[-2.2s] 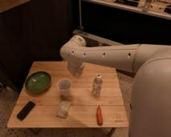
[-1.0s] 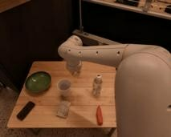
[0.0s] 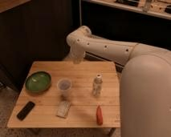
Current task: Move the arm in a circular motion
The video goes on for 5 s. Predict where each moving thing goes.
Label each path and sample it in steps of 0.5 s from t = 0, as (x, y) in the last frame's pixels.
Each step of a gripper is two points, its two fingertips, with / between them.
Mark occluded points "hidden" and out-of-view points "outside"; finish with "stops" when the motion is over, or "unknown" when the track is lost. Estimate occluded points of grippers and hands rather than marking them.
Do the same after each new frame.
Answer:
robot's right gripper: (75, 63)/(76, 63) (82, 50)/(83, 50) (95, 51)/(96, 51) (109, 59)/(110, 59) (120, 72)/(121, 73) (118, 80)/(120, 80) (102, 87)/(103, 87) (87, 93)/(88, 93) (78, 93)/(80, 92) (71, 90)/(73, 90) (68, 83)/(70, 82)

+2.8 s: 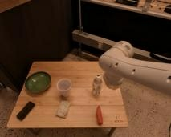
robot's right gripper: (109, 86)/(111, 86) (91, 90)/(93, 90) (82, 93)/(83, 93) (74, 91)/(75, 91) (72, 85)/(73, 85) (67, 80)/(69, 79) (72, 72)/(73, 72) (82, 69)/(83, 69) (79, 73)/(80, 73) (75, 77)/(77, 77) (74, 73)/(75, 73)

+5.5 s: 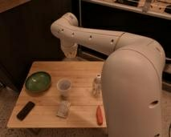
robot's right gripper: (70, 57)/(71, 57) (81, 51)/(83, 51) (102, 49)/(103, 49) (111, 56)/(113, 56) (116, 64)/(122, 65) (115, 79)/(117, 79) (107, 85)/(108, 85) (87, 90)/(89, 89) (79, 87)/(80, 87) (69, 87)/(71, 87) (71, 79)/(72, 79)

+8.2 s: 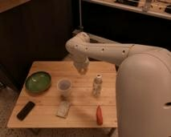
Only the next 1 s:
robot's right gripper: (81, 73)/(83, 73) (84, 69)/(85, 69) (97, 55)/(98, 55)

